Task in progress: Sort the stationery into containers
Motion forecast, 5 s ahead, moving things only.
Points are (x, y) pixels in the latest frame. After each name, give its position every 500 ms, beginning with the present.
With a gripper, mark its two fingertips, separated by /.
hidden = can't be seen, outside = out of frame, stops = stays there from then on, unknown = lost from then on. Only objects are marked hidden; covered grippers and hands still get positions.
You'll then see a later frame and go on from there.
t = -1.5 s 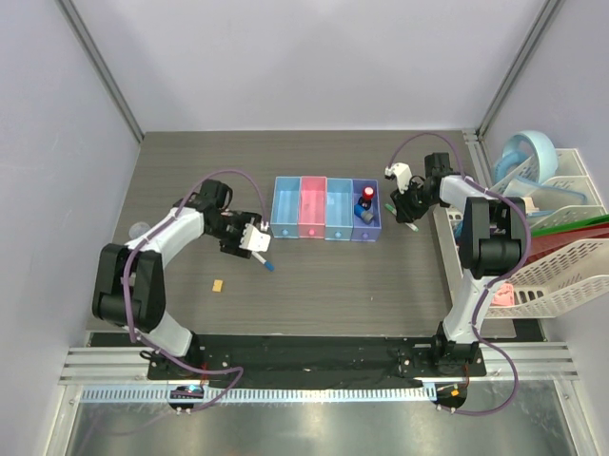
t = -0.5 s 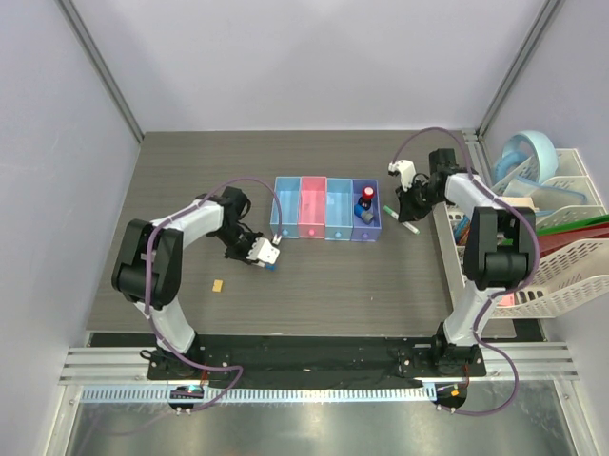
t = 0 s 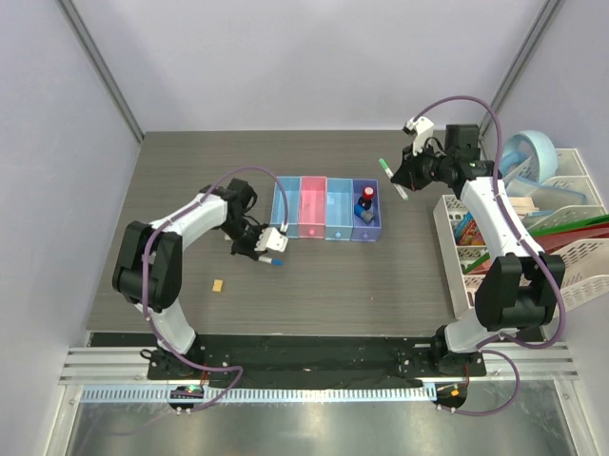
blue-capped white marker: (262, 258) (289, 220) (314, 184) (322, 184) (326, 188) (335, 202) (336, 208) stops
green-capped white marker: (393, 179) (365, 190) (340, 202) (340, 209) (344, 212) stops
robot's left gripper: (259, 259)/(259, 259) (297, 217)/(297, 217) (313, 187)/(313, 187) (320, 188)/(320, 188) (324, 191)/(325, 191) (338, 207)/(338, 207) (334, 199)/(347, 205) (261, 180)/(284, 207) (233, 210)/(242, 238) (230, 226)/(236, 252) (233, 237)/(234, 242)
robot's right gripper: (392, 179)/(393, 178) (351, 185)/(351, 184) (340, 202)/(341, 201) (336, 207)/(346, 202) (367, 175)/(379, 169) (390, 171)/(405, 164) (393, 179)/(407, 172) (384, 191)/(398, 182) (388, 193)/(403, 181) (386, 200)/(400, 189) (384, 202)/(396, 191)

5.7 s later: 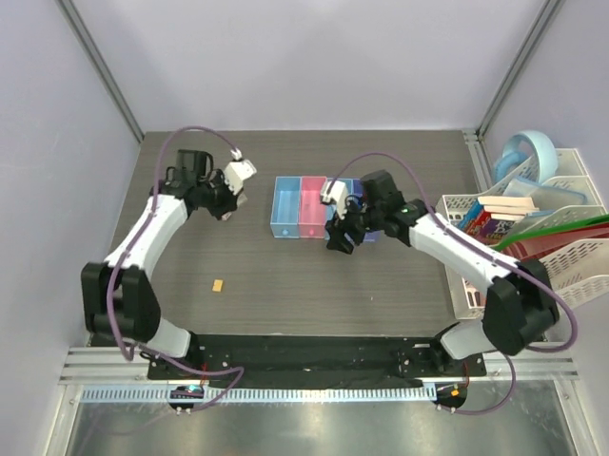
beige rectangular eraser: (234, 206) (287, 166) (311, 180) hidden hidden (318, 218) hidden hidden (318, 218) stops
robot's left gripper: (236, 206)/(236, 207) (294, 169)/(295, 169) (305, 182)/(305, 182) (320, 199)/(323, 202) (310, 192)/(322, 205) (233, 162)/(260, 186) (163, 213)/(199, 228) (101, 237)/(147, 234) (73, 255)/(124, 246) (72, 259)/(123, 249) (75, 254)/(127, 245)
robot's right gripper: (328, 246)/(335, 228) (308, 266)/(311, 247) (318, 258)/(322, 236) (331, 237)/(338, 214) (330, 236)/(338, 214) (313, 253)/(318, 231) (264, 267)/(266, 246) (237, 273)/(241, 254) (219, 303)/(223, 284) (210, 293)/(214, 274) (211, 294)/(215, 277)

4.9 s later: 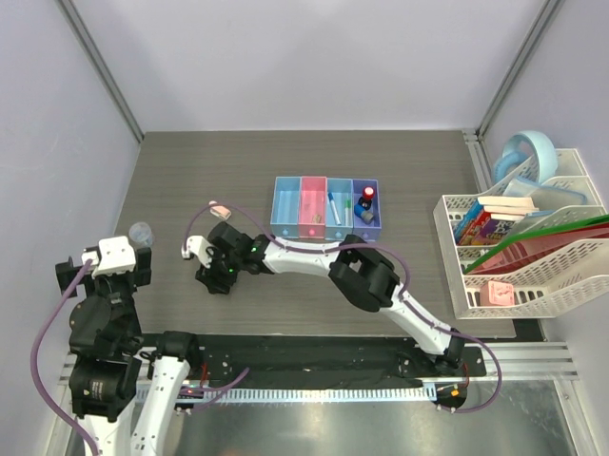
robot's left gripper: (75, 254)/(126, 245) (77, 252)/(129, 244) (94, 243)/(141, 239) (118, 229)/(160, 231) (133, 224)/(170, 226) (115, 232)/(150, 228) (111, 239)/(145, 232) (115, 236)/(148, 229) (122, 226)/(150, 221) (128, 228)/(150, 224) (139, 228)/(146, 227)
robot's right gripper: (211, 293)/(215, 277) (215, 289)/(216, 283) (240, 260)/(243, 252) (294, 182)/(299, 175) (325, 199)/(331, 194) (320, 199)/(326, 193) (313, 204)/(322, 195) stops

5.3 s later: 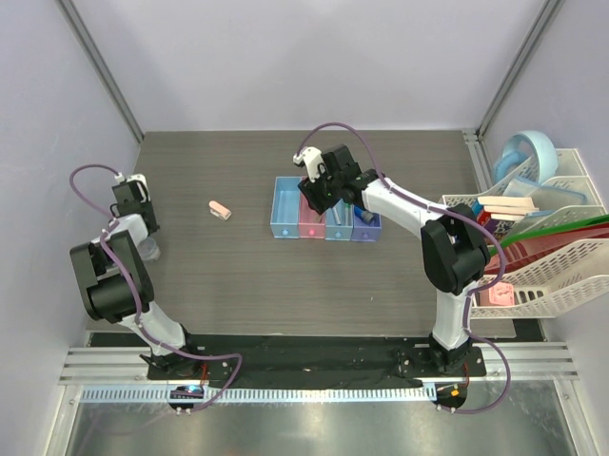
clear round paper clip jar: (147, 248) (147, 248) (147, 248) (147, 248) (147, 248) (147, 248) (149, 248) (150, 246) (160, 223) (217, 184) (267, 176)
robot's left gripper: (141, 228)/(146, 227) (141, 221)/(146, 220) (171, 184)/(175, 183) (173, 182)/(200, 182) (130, 225)/(162, 216) (131, 246)/(162, 236) (137, 251)/(161, 243) (138, 245)/(157, 239) (146, 227)/(165, 222) (209, 170)/(227, 171) (267, 166)/(283, 170)
robot's right gripper: (310, 207)/(321, 195) (310, 207)/(322, 195) (316, 204)/(331, 186) (324, 203)/(341, 185) (324, 202)/(341, 183) (324, 202)/(341, 183) (324, 203)/(341, 185) (325, 206)/(342, 188) (326, 207)/(343, 186) (343, 201)/(365, 176) (362, 208)/(385, 184)

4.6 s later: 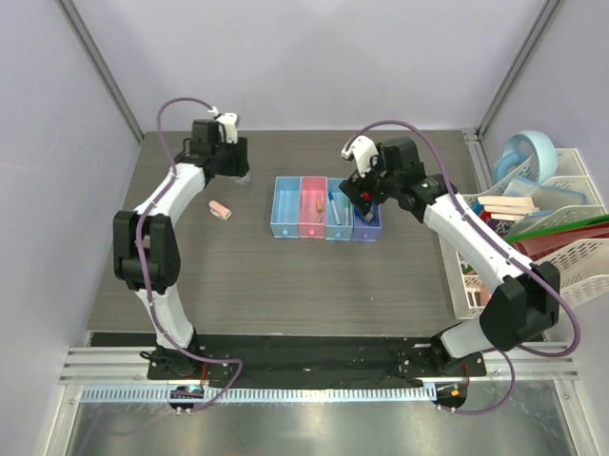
clear round paper clip jar: (239, 173) (278, 177) (286, 179) (287, 194) stops
robot's left gripper: (231, 165)/(248, 167) (271, 166)/(287, 171) (280, 169)/(295, 175) (280, 184)/(295, 189) (281, 186)/(297, 192) (278, 179)/(304, 188) (234, 159)/(266, 166) (199, 199)/(229, 201) (205, 208)/(234, 210) (213, 207)/(241, 210) (211, 212)/(238, 214)
robot's right gripper: (351, 201)/(374, 176) (363, 208)/(386, 184) (362, 208)/(385, 184) (361, 211)/(384, 187) (361, 211)/(383, 188) (360, 213)/(382, 189) (360, 218)/(382, 194) (360, 220)/(382, 196) (360, 224)/(381, 199) stops

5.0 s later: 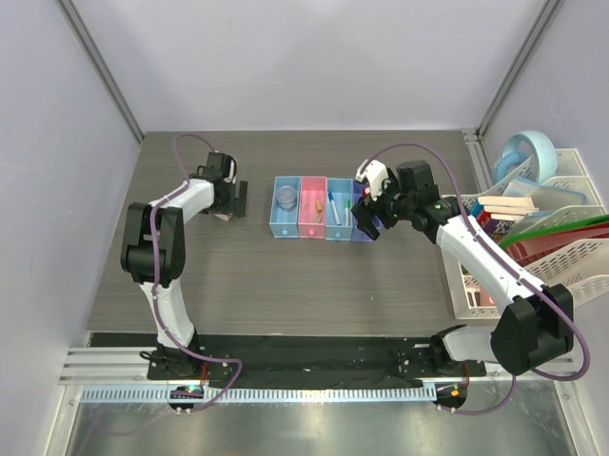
pink mini stapler: (222, 210) (225, 210) (228, 209) (229, 207) (235, 199) hidden hidden hidden hidden hidden (286, 216)
robot's left gripper: (211, 212)/(238, 214) (218, 211)/(241, 213) (224, 210)/(237, 212) (227, 211)/(234, 212) (238, 199)/(245, 202) (266, 194)/(272, 199) (284, 207)/(288, 213) (284, 213)/(289, 219) (284, 210)/(291, 220) (285, 208)/(293, 218) (278, 182)/(288, 192)

